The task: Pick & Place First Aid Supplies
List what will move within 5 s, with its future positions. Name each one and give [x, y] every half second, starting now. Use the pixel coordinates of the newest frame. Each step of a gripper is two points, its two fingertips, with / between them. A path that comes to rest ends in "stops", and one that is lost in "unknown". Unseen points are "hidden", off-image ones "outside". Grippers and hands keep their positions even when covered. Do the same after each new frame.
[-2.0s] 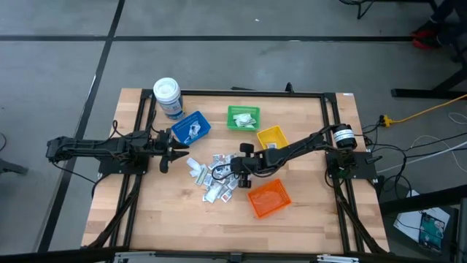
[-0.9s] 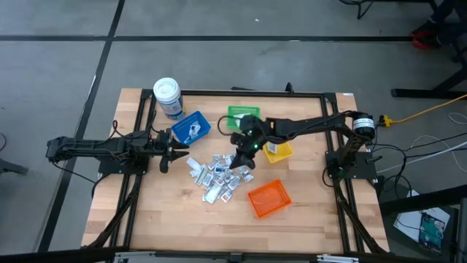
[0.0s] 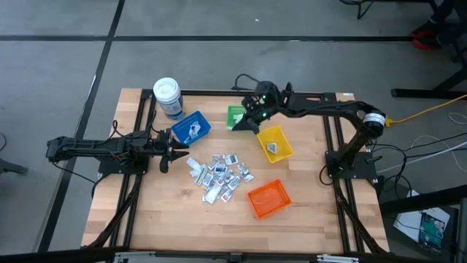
square white packet: [231, 128] [241, 127] [252, 125] [261, 126] [265, 136] [270, 145] [273, 153] [273, 153] hidden hidden hidden
robot's right gripper: [233, 128]/[233, 128] [240, 110]/[240, 110] [251, 118]/[251, 118] [267, 127]/[267, 126] [274, 134]/[274, 134] [276, 140]/[276, 139] [276, 145]/[276, 139] [260, 157]/[258, 148] [239, 169]/[235, 160] [232, 173]/[229, 164] [232, 173]/[229, 167]

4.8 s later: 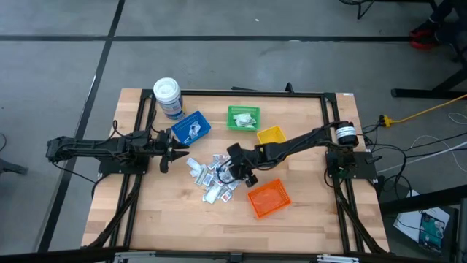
narrow white sachet: [229, 174] [229, 174] hidden hidden hidden [249, 181] [258, 192] [266, 202] [273, 203] stops
robot's right gripper: [233, 172]/[229, 164] [230, 169]/[228, 165] [230, 170]/[228, 166] [229, 168]/[229, 168] [235, 167]/[235, 167] [241, 177]/[241, 177] [254, 189]/[254, 189] [273, 203]/[273, 203] [280, 203]/[280, 202] [269, 201]/[270, 194] [247, 188]/[245, 180]

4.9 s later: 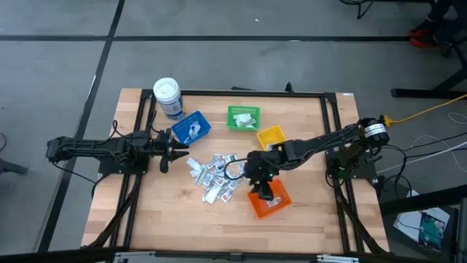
square white packet: [231, 159] [231, 159] hidden hidden hidden [231, 159] [231, 159] [231, 159] [233, 152] [235, 144] [252, 132]
robot's right gripper: [251, 192]/[250, 184] [235, 186]/[231, 178] [232, 185]/[229, 177] [232, 166]/[230, 158] [232, 156]/[231, 148] [233, 157]/[233, 150] [234, 158]/[233, 153] [235, 158]/[235, 157] [236, 150]/[236, 150] [239, 141]/[239, 141] [258, 131]/[258, 131]

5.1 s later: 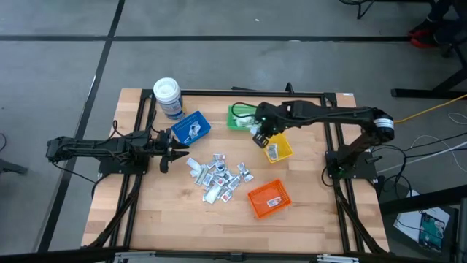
square white packet: [255, 129] [269, 135] [270, 140] [269, 142] [269, 142] hidden hidden [268, 142] stops
narrow white sachet: [242, 169] [242, 169] [242, 169] [242, 169] [242, 169] [242, 169] [242, 169] [242, 168] [242, 165] [241, 160] [241, 159]
robot's right gripper: [262, 129]/[262, 129] [277, 135]/[277, 135] [278, 143]/[278, 143] [273, 145]/[278, 141] [261, 153]/[265, 144] [252, 163]/[249, 153] [249, 170]/[243, 162] [246, 173]/[240, 165] [246, 170]/[240, 162] [246, 163]/[243, 159] [245, 162]/[242, 158]

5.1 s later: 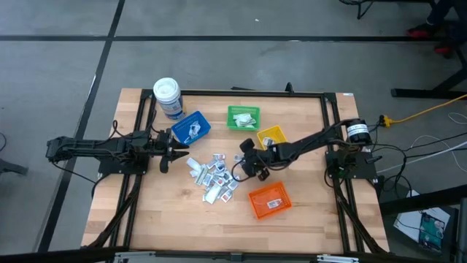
narrow white sachet: [241, 159] [241, 161] [241, 163] [240, 165] [239, 167] [239, 173] [241, 181] [249, 203] [254, 212] hidden hidden
robot's right gripper: [245, 162]/[242, 157] [244, 166]/[243, 161] [243, 168]/[243, 168] [243, 164]/[243, 164] [240, 169]/[240, 169] [234, 174]/[234, 174] [240, 184]/[240, 184] [247, 203]/[247, 203] [253, 222]/[253, 222] [270, 210]/[270, 210] [273, 200]/[274, 197]

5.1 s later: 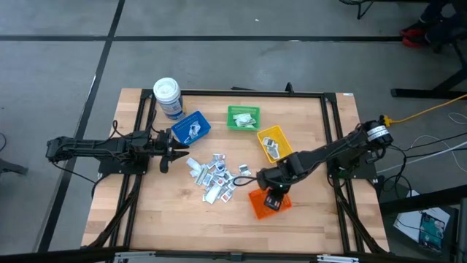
robot's right gripper: [271, 198]/[273, 194] [251, 183]/[253, 173] [252, 170]/[250, 160] [251, 172]/[247, 163] [252, 176]/[246, 169] [250, 175]/[244, 168] [249, 173]/[246, 169] [248, 170]/[248, 170] [242, 165]/[242, 165] [234, 147]/[234, 147] [245, 142]/[245, 142]

